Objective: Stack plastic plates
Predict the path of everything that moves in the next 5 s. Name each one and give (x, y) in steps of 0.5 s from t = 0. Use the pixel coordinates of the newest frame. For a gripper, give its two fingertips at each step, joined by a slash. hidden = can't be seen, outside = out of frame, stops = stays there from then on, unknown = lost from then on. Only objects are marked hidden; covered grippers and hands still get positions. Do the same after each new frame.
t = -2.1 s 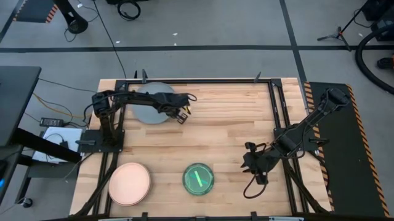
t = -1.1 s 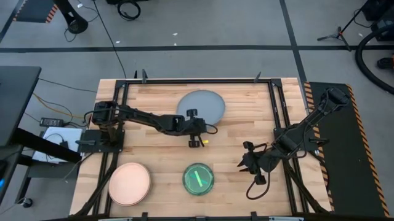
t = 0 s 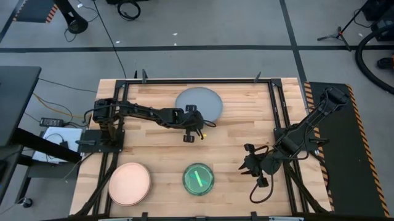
pink plate: (129, 184) (129, 184) (129, 184) (129, 184) (129, 184) (129, 184) (129, 184) (131, 181) (132, 177) (137, 170) (144, 160)
robot's left gripper: (198, 123)/(198, 124) (197, 119)/(197, 127) (192, 153)/(194, 161) (176, 179)/(181, 186) (146, 188)/(153, 194) (148, 200)/(157, 203) (139, 188)/(151, 193) (143, 184)/(154, 190) (146, 184)/(151, 186) (163, 161)/(166, 164) (169, 144)/(170, 145)
robot's right gripper: (241, 175)/(240, 170) (240, 174)/(239, 169) (235, 163)/(234, 159) (224, 134)/(225, 130) (227, 134)/(229, 129) (229, 133)/(231, 126) (232, 137)/(236, 126) (231, 139)/(234, 128) (231, 141)/(234, 130) (234, 147)/(235, 135) (238, 150)/(240, 138)

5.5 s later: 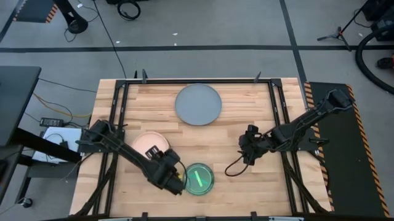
pink plate: (150, 151) (150, 151) (150, 150) (150, 146) (151, 141) (158, 126) (175, 100) (198, 100) stops
robot's left gripper: (164, 156)/(170, 163) (164, 159)/(169, 165) (165, 155)/(172, 160) (158, 153)/(164, 159) (159, 154)/(160, 156) (167, 143)/(168, 145) (180, 119)/(181, 121) (197, 118)/(197, 120) (195, 117)/(195, 120) (196, 112)/(196, 120) (185, 129)/(187, 137)
robot's right gripper: (238, 151)/(240, 140) (238, 164)/(237, 152) (238, 165)/(238, 153) (238, 164)/(236, 151) (237, 161)/(235, 149) (234, 154)/(234, 142) (232, 152)/(231, 140) (236, 149)/(234, 137) (234, 145)/(234, 134) (233, 144)/(233, 132) (226, 157)/(224, 145)

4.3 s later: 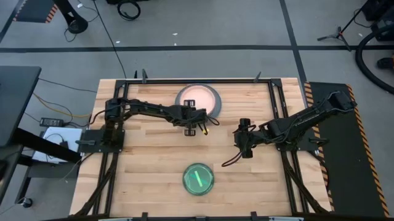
translucent green plate: (198, 179) (198, 179) (198, 179) (198, 179) (198, 179) (198, 179) (197, 178) (196, 178) (194, 167) (200, 132) (203, 108)
robot's left gripper: (194, 113)/(194, 120) (190, 118)/(191, 125) (179, 138)/(181, 145) (166, 154)/(168, 162) (166, 139)/(171, 146) (177, 137)/(181, 144) (178, 140)/(181, 148) (178, 141)/(181, 148) (177, 136)/(180, 143) (180, 132)/(182, 139) (177, 137)/(179, 144)
robot's right gripper: (234, 145)/(234, 133) (229, 148)/(228, 136) (217, 175)/(214, 164) (215, 187)/(211, 175) (211, 190)/(207, 179) (216, 194)/(210, 184) (214, 192)/(210, 186) (213, 185)/(209, 181) (209, 175)/(209, 174) (213, 143)/(213, 143) (210, 118)/(210, 118)

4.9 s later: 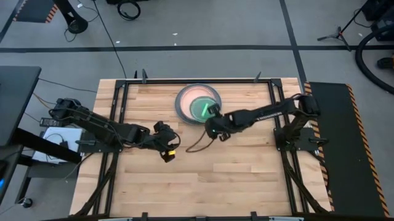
translucent green plate: (204, 109) (199, 102) stops
robot's left gripper: (177, 137)/(180, 144) (177, 138)/(180, 145) (177, 138)/(180, 145) (177, 140)/(179, 147) (178, 140)/(180, 146) (179, 138)/(182, 145) (178, 132)/(180, 139) (184, 140)/(184, 143) (183, 124)/(183, 125) (184, 126)/(184, 127) (172, 125)/(172, 126)
robot's right gripper: (212, 121)/(212, 121) (206, 112)/(206, 112) (206, 109)/(205, 105) (205, 95)/(206, 88) (205, 90)/(207, 85) (211, 89)/(214, 85) (204, 89)/(207, 84) (211, 103)/(213, 97) (215, 101)/(217, 96) (216, 104)/(218, 99) (223, 113)/(224, 108)

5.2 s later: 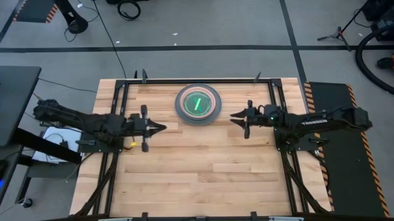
robot's left gripper: (168, 127)/(168, 127) (167, 113)/(167, 114) (152, 121)/(152, 122) (151, 121)/(151, 122) (157, 127)/(157, 128) stops
robot's right gripper: (229, 119)/(230, 115) (233, 120)/(233, 116) (246, 116)/(246, 112) (245, 116)/(246, 113) (245, 128)/(245, 128) (246, 138)/(246, 137) stops

